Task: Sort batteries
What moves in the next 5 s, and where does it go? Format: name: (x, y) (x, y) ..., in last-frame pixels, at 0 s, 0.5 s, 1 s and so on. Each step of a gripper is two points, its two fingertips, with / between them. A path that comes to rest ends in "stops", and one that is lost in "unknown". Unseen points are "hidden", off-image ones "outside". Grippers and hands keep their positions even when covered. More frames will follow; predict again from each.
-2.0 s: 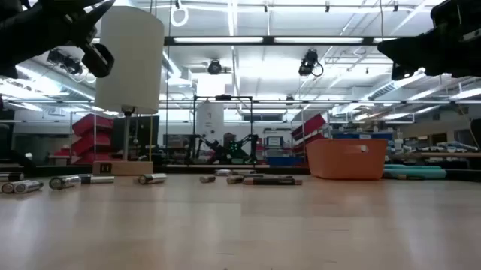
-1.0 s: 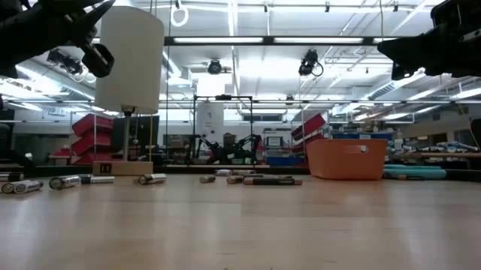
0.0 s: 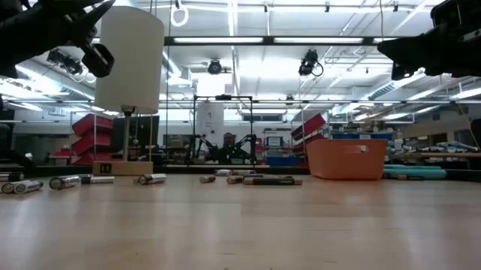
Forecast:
robot's left gripper: outside (117, 1)/outside (121, 3)/outside (146, 19)/(144, 16) (163, 41)/(162, 39) (157, 68)/(156, 66) (150, 81)/(149, 81) (145, 89)/(144, 89) (144, 85)/(143, 84) stops
robot's right gripper: (379, 49)/(378, 49) (380, 38)/(379, 38) (386, 8)/(386, 8) outside outside outside (265, 5)/(265, 5) (244, 22)/(244, 23) (238, 67)/(239, 68) (250, 128)/(250, 128) (267, 164)/(267, 164)

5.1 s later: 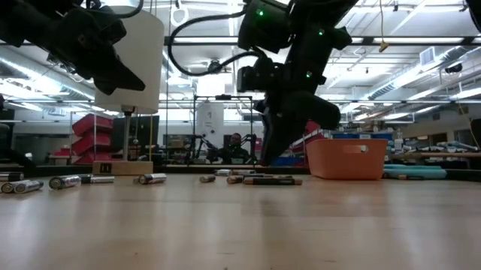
black and copper battery: (258, 181) (258, 181) (258, 181) (259, 181) (259, 181) (259, 172) (258, 163) (257, 154) (282, 138) (308, 122) (322, 128)
black and copper battery: (289, 182) (289, 182) (289, 182) (289, 182) (289, 182) (292, 182) (296, 182) stops
robot's left gripper: (144, 87)/(143, 86) (144, 87)/(143, 85) (144, 86)/(144, 85) (144, 86)/(144, 85) (144, 86)/(143, 85) (144, 86)/(143, 85) (141, 97)/(141, 95) stops
robot's right gripper: (267, 167)/(266, 166) (262, 180)/(260, 177) (262, 184)/(260, 180) (262, 184)/(260, 181) (261, 194)/(259, 191) (260, 193)/(259, 192) (263, 194)/(263, 194) (261, 153)/(260, 153) (266, 100)/(266, 100) (308, 117)/(308, 117) (331, 122)/(332, 122)

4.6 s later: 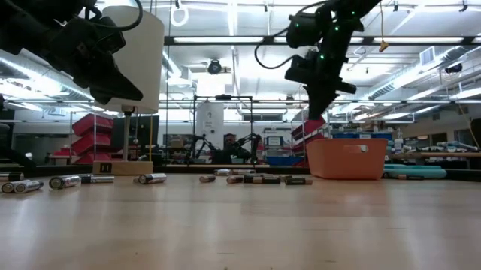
black and copper battery: (313, 119) (324, 130) (331, 136) hidden hidden hidden hidden hidden hidden hidden hidden
robot's left gripper: (141, 97)/(140, 96) (141, 97)/(141, 96) (141, 97)/(141, 96) (141, 97)/(140, 96) (141, 97)/(140, 96) (141, 97)/(140, 96) (141, 97)/(141, 95) (142, 96)/(141, 94) (144, 92)/(144, 90) (150, 83)/(150, 81) (152, 81)/(152, 79)
robot's right gripper: (314, 120)/(314, 121) (333, 123)/(333, 123) (331, 140)/(332, 140) (327, 143)/(330, 142) (326, 144)/(330, 143) (326, 143)/(330, 142) (299, 119)/(301, 119) (256, 101)/(256, 101) (298, 142)/(295, 142) (302, 162)/(297, 159) (299, 170)/(294, 167)

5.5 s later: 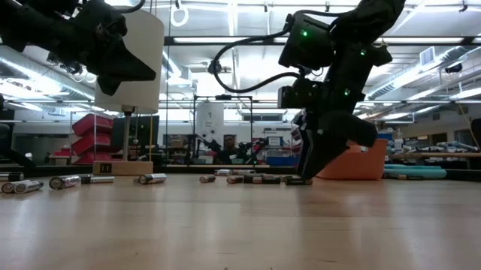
black and copper battery: (299, 181) (299, 181) (299, 181) (299, 181) (308, 154) (306, 116) (320, 111) hidden hidden hidden hidden
robot's left gripper: (155, 76)/(155, 74) (156, 77)/(155, 75) (159, 81)/(159, 79) (162, 76)/(162, 74) (165, 70)/(165, 69) (168, 59)/(168, 57) (169, 56)/(169, 54) stops
robot's right gripper: (306, 182)/(302, 178) (306, 190)/(303, 186) (308, 192)/(306, 190) (309, 191)/(308, 191) (321, 162)/(321, 162) (304, 110)/(304, 110) (328, 121)/(328, 121) (334, 149)/(334, 149) (328, 149)/(331, 148) (324, 148)/(327, 147) (321, 148)/(325, 147)

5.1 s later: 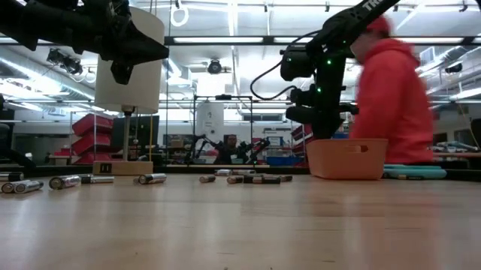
robot's left gripper: (168, 54)/(168, 51) (166, 63)/(166, 61) (158, 81)/(158, 79) stops
robot's right gripper: (318, 147)/(321, 146) (295, 120)/(298, 120) (273, 105)/(273, 105) (265, 104)/(263, 104) (271, 132)/(270, 131) (279, 143)/(278, 142) (262, 153)/(262, 152) (272, 171)/(271, 169) (277, 178)/(277, 176) (278, 190)/(278, 187) (277, 194)/(278, 192)

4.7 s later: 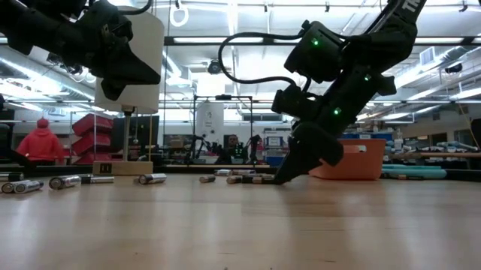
black and copper battery: (266, 181) (265, 181) (271, 166) (282, 117) (315, 118) (334, 134) hidden hidden hidden hidden hidden
robot's right gripper: (278, 194)/(278, 191) (277, 193)/(277, 193) (279, 173)/(279, 173) (285, 114)/(285, 114) (327, 124)/(327, 124) (340, 139)/(340, 139) (339, 141)/(341, 141) (339, 141)/(341, 141) (339, 141)/(341, 141) (336, 140)/(338, 140) (333, 139)/(335, 138)

